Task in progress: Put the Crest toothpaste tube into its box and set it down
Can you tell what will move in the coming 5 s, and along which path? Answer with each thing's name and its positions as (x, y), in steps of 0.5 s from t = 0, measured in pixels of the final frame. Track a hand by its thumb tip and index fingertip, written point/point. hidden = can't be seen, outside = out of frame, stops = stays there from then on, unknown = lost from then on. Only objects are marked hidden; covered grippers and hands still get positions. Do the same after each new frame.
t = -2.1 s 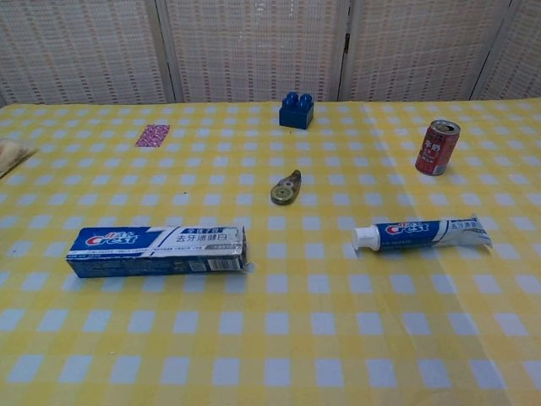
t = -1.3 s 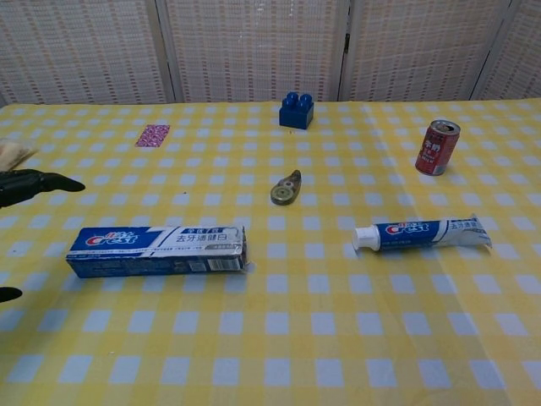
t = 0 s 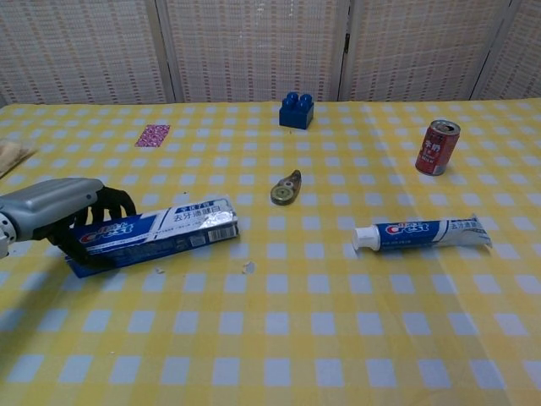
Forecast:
blue and white Crest toothpaste box: (152, 236) (145, 211) (142, 217) (108, 195) (91, 179) (78, 175) (85, 180) (97, 186) (125, 183) (144, 179) (140, 173)
Crest toothpaste tube with white cap: (423, 234) (423, 234) (423, 234) (423, 234) (423, 234) (428, 239) (431, 211) (426, 137) (358, 70) (311, 60) (300, 49)
left robot hand: (114, 265)/(134, 217) (112, 249)/(123, 196) (74, 271)/(112, 197) (68, 241)/(85, 176) (47, 228)/(65, 161) (39, 220)/(53, 154) (44, 226)/(59, 159) (50, 233)/(67, 166) (76, 241)/(91, 166) (98, 239)/(109, 165) (96, 232)/(105, 161)
right robot hand: outside outside outside (491, 235)/(458, 197) (462, 243)/(448, 219) (463, 242)/(456, 222) (473, 203)/(472, 186) (466, 122)/(468, 102) (401, 51)/(406, 26) (354, 32)/(360, 7) (346, 16)/(350, 0)

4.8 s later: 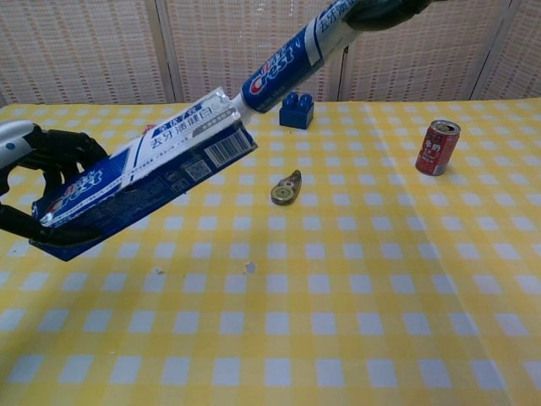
blue and white Crest toothpaste box: (145, 173) (131, 172) (152, 166) (146, 145) (153, 139) (157, 131) (155, 126) (161, 129) (162, 128) (160, 135) (165, 135)
Crest toothpaste tube with white cap: (303, 52) (296, 45) (283, 48) (271, 50) (242, 72) (211, 90) hidden hidden hidden hidden hidden
left robot hand: (101, 233)/(110, 162) (90, 230)/(97, 159) (107, 228)/(116, 156) (102, 216)/(107, 139) (108, 214)/(112, 134) (108, 209)/(111, 126) (106, 207)/(108, 122) (111, 211)/(112, 124) (112, 208)/(115, 124) (113, 210)/(117, 128) (115, 213)/(121, 129)
right robot hand: (346, 20)/(352, 0) (347, 8)/(348, 0) (326, 3)/(330, 0) (323, 11)/(327, 0) (294, 38)/(301, 9) (265, 58)/(265, 23) (269, 3)/(275, 0) outside (402, 99)/(344, 17) (371, 161)/(309, 79) (336, 159)/(276, 71)

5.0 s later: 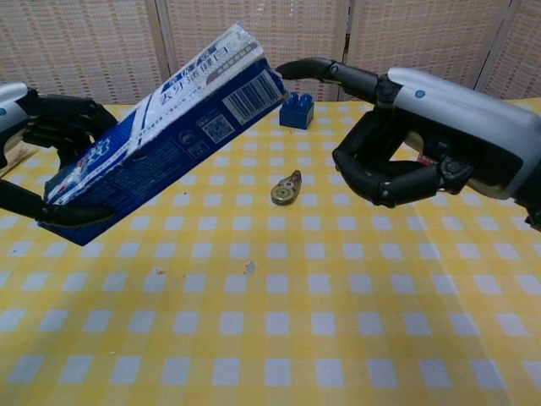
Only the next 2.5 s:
blue and white Crest toothpaste box: (165, 135) (166, 140) (155, 133) (148, 200) (165, 254) (177, 273)
left robot hand: (115, 213)/(121, 129) (118, 217)/(123, 131) (106, 210)/(111, 125) (100, 254)/(114, 182) (119, 294)/(140, 234) (111, 286)/(152, 187)
right robot hand: (336, 159)/(276, 71) (305, 165)/(261, 66) (350, 125)/(297, 31) (463, 166)/(402, 100) outside outside

